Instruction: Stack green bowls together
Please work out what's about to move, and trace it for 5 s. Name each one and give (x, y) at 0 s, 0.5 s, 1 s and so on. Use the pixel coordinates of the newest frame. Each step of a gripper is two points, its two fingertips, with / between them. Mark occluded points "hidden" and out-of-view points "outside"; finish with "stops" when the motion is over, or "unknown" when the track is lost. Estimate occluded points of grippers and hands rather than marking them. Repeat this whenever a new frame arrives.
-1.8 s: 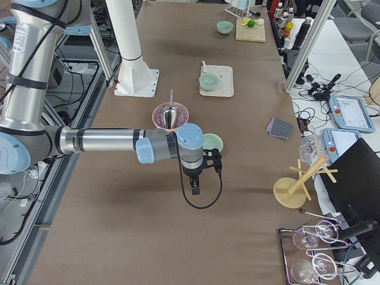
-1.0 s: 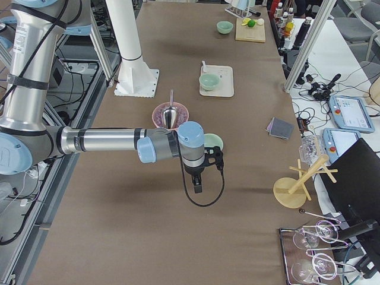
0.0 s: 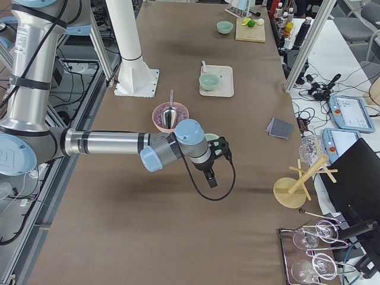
robot's left gripper: outside outside outside/(221, 2) (224, 9)/(223, 14) (222, 15)/(221, 20) (222, 20)/(220, 24) (221, 22)/(220, 25) (221, 25)/(221, 27) (221, 26)/(221, 27) (223, 26)/(223, 26) (229, 24)/(229, 24)
robot's right gripper: (208, 166)/(214, 184) (212, 162)/(219, 180) (223, 148)/(231, 164) (225, 140)/(231, 156) (223, 142)/(228, 157) stops

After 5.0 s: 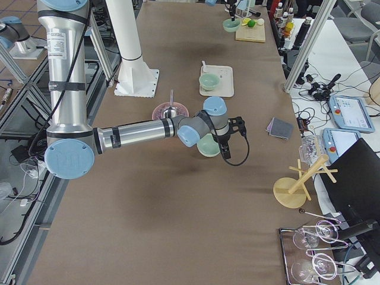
light green bowl: (232, 25) (230, 37) (229, 49) (218, 63) (213, 72) (211, 76) stops
robot's left gripper: (229, 24)/(229, 24) (228, 32)/(228, 33) (223, 46)/(223, 47) (212, 61)/(212, 61) (208, 70)/(208, 70) (205, 72)/(205, 73) stops

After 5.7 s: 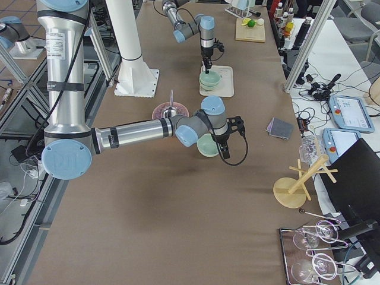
robot's left gripper: (205, 75)/(205, 75) (204, 73)/(206, 76) (204, 63)/(208, 68) (210, 37)/(212, 42) (222, 6)/(220, 13) outside outside outside stops
robot's right gripper: (222, 142)/(227, 158) (222, 142)/(227, 158) (222, 143)/(227, 158) (222, 142)/(226, 158) (221, 143)/(225, 158) (220, 144)/(223, 159) (218, 146)/(220, 161) (213, 149)/(215, 162) (211, 153)/(212, 160) (210, 153)/(211, 159) (210, 151)/(210, 152)

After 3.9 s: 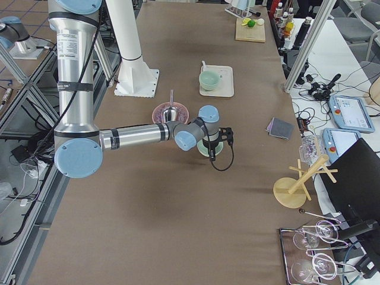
light green bowl: (210, 145) (209, 142) (209, 140) (214, 126) (224, 99) (219, 74) (215, 74) (211, 74) (209, 75) stops
robot's right gripper: (211, 152)/(212, 161) (210, 152)/(211, 159) (210, 152)/(210, 155) (215, 141)/(215, 142) (227, 108)/(227, 108) (218, 83)/(218, 84) (212, 77)/(212, 77) (209, 79)/(209, 79) (209, 82)/(209, 82) stops

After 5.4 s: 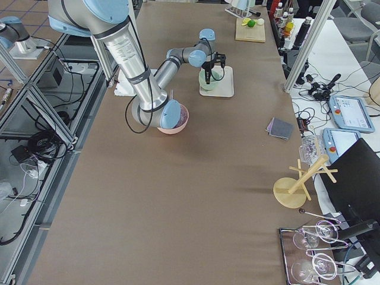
robot's right gripper: (208, 81)/(208, 83) (209, 75)/(208, 85) (216, 80)/(217, 91) (223, 91)/(225, 102) (225, 115)/(230, 128) (208, 159)/(214, 176) (186, 177)/(189, 197) (185, 181)/(187, 201) stops

